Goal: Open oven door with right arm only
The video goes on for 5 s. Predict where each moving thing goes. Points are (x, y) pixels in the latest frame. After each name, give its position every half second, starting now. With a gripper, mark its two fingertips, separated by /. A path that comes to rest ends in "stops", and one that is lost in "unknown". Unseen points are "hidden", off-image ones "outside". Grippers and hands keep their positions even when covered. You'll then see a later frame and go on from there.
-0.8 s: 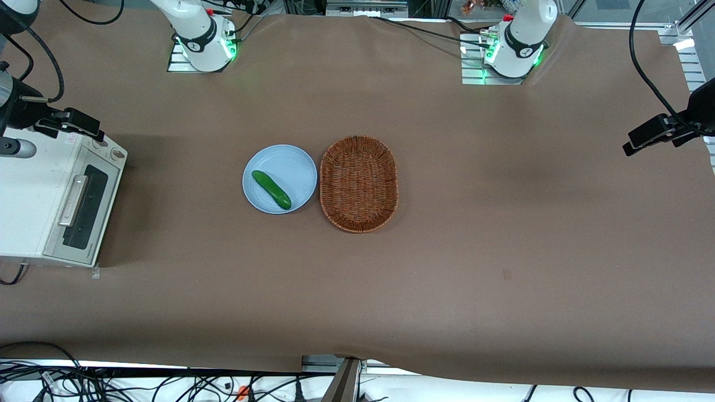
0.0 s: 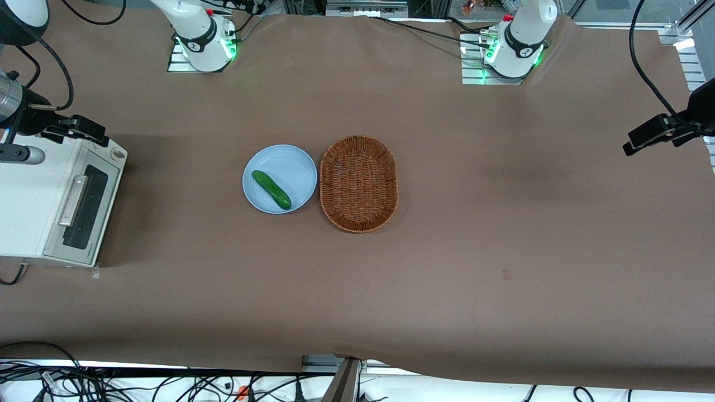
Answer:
oven door with glass window: (85, 208) (85, 208) (85, 208) (85, 208) (85, 208) (85, 208) (85, 208) (85, 208) (85, 208) (88, 208) (100, 208)
gripper: (65, 140)/(105, 143) (69, 135)/(109, 138) (75, 134)/(115, 137) (86, 139)/(115, 140) (99, 141)/(99, 141) (81, 172)/(82, 172) (77, 195)/(77, 195) (70, 194)/(70, 194) (70, 194)/(70, 194) (78, 195)/(79, 195) (106, 199)/(107, 199)

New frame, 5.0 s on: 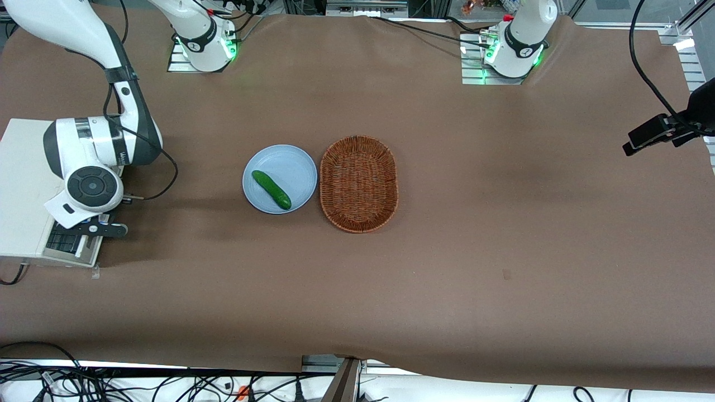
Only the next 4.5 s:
oven door with glass window: (99, 208) (110, 210) (121, 213) (126, 215) (131, 217) stops
gripper: (105, 199)/(105, 199) (129, 205)/(129, 205) (150, 212)/(150, 212) (159, 216)/(159, 216) (170, 212)/(171, 212) (168, 213)/(171, 214) (115, 186)/(143, 186) (48, 146)/(88, 141) (45, 125)/(85, 120) (63, 124)/(103, 118)

